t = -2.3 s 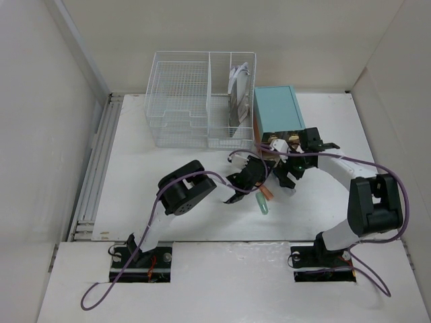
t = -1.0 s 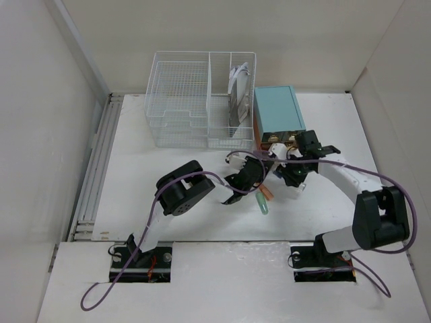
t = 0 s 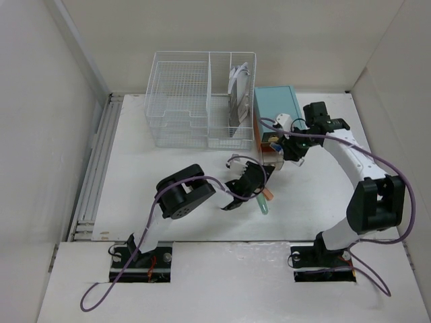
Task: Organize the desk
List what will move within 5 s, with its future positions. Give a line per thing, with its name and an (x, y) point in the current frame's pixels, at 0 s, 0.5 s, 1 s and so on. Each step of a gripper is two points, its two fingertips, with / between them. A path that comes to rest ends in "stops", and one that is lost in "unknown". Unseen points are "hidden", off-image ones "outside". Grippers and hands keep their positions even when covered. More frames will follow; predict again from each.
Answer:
small clear bottle with blue cap: (287, 154) (278, 150) (270, 145) (270, 149) (271, 154) (273, 156) stops
robot's left gripper: (271, 171)/(273, 168) (272, 183)/(274, 180) (267, 183)/(269, 180) (259, 181)/(262, 178) (249, 179)/(251, 176) (245, 180)/(247, 177) (244, 182)/(246, 179) (244, 182)/(246, 179) (244, 184)/(246, 181) stops
robot's right gripper: (284, 158)/(288, 153) (271, 158)/(274, 152) (267, 149)/(270, 143) (265, 155)/(267, 150) (269, 160)/(272, 154) (272, 161)/(276, 156) (272, 162)/(277, 158) (276, 164)/(284, 156) (279, 159)/(279, 159) stops

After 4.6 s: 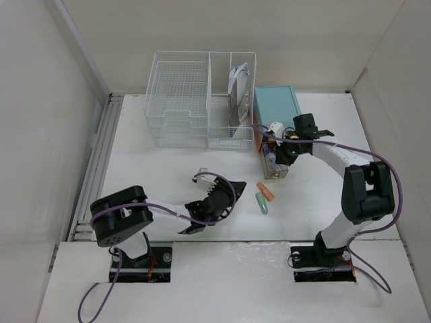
clear drawer with gold knob: (273, 164) (273, 164) (273, 164) (272, 159) (271, 153) (269, 148) stops
robot's left gripper: (242, 185)/(245, 182) (242, 185)/(244, 183) (258, 186)/(266, 182) (249, 203)/(264, 201) (253, 203)/(269, 202) (257, 202)/(269, 202) (256, 202)/(267, 202) (259, 200)/(266, 200) (259, 199)/(264, 199) (252, 202)/(258, 203) (254, 200)/(261, 200)
robot's right gripper: (276, 162)/(276, 162) (277, 160)/(277, 160) (281, 184)/(281, 184) (281, 174)/(281, 174) (276, 164)/(276, 164) (279, 152)/(279, 152) (277, 148)/(277, 148) (280, 146)/(281, 145) (301, 147)/(305, 144) (294, 160)/(302, 157) (289, 149)/(295, 152)

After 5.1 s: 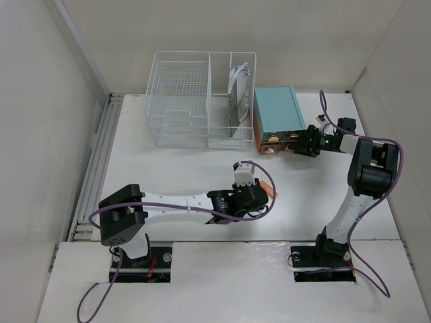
green highlighter: hidden hidden (257, 194) (259, 193) hidden hidden hidden hidden (293, 156) stops
clear drawer with gold knob: (289, 146) (289, 146) (289, 146) (289, 148) (291, 152) (292, 156) stops
robot's left gripper: (257, 198)/(263, 198) (255, 199)/(262, 199) (255, 199)/(261, 199) (256, 196)/(262, 196) (271, 161)/(277, 160) (288, 151)/(294, 151) (291, 147)/(297, 147) (289, 147)/(294, 148) (289, 145)/(304, 146) (281, 150)/(286, 151) (260, 168)/(274, 170)
robot's right gripper: (289, 147)/(295, 151) (287, 146)/(292, 152) (284, 146)/(286, 150) (285, 147)/(287, 151) (289, 161)/(291, 164) (290, 169)/(293, 171) (290, 180)/(293, 184) (292, 177)/(296, 180) (295, 175)/(297, 178) (297, 173)/(297, 173) (284, 156)/(285, 150)

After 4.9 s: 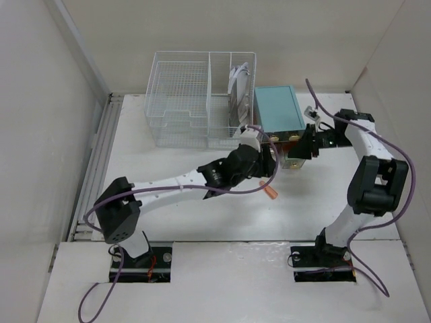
orange highlighter: (268, 190) (268, 190) (268, 190) (269, 189) (275, 181) (292, 159) (296, 151) (290, 149) (290, 149) (290, 147) hidden
robot's left gripper: (264, 161)/(275, 163) (228, 195)/(245, 194) (216, 206)/(233, 203) (211, 208)/(227, 204) (211, 208)/(227, 204) (215, 210)/(231, 207) (222, 209)/(239, 207) (251, 181)/(253, 181) (278, 148)/(280, 148) (268, 153)/(270, 153) (268, 153)/(269, 152)
robot's right gripper: (288, 156)/(288, 153) (268, 174)/(276, 160) (258, 188)/(266, 174) (264, 194)/(270, 183) (270, 188)/(272, 184) (289, 153)/(292, 149) (292, 152)/(299, 144) (305, 148)/(305, 148) (295, 174)/(295, 174) (294, 170)/(294, 170) (293, 158)/(293, 158)

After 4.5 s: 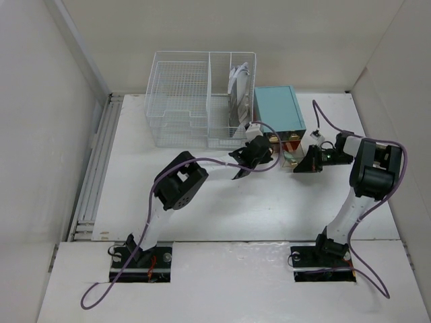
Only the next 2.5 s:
clear drawer with gold knob: (292, 155) (290, 151) (289, 147) stops
robot's left gripper: (268, 153)/(270, 153) (268, 153)/(269, 152) (266, 153)/(268, 153) (263, 163)/(265, 163) (259, 179)/(284, 181) (228, 155)/(255, 157)
robot's right gripper: (294, 170)/(294, 170) (293, 158)/(293, 158) (290, 155)/(290, 155) (289, 150)/(289, 150) (294, 164)/(294, 165) (326, 125)/(352, 114)

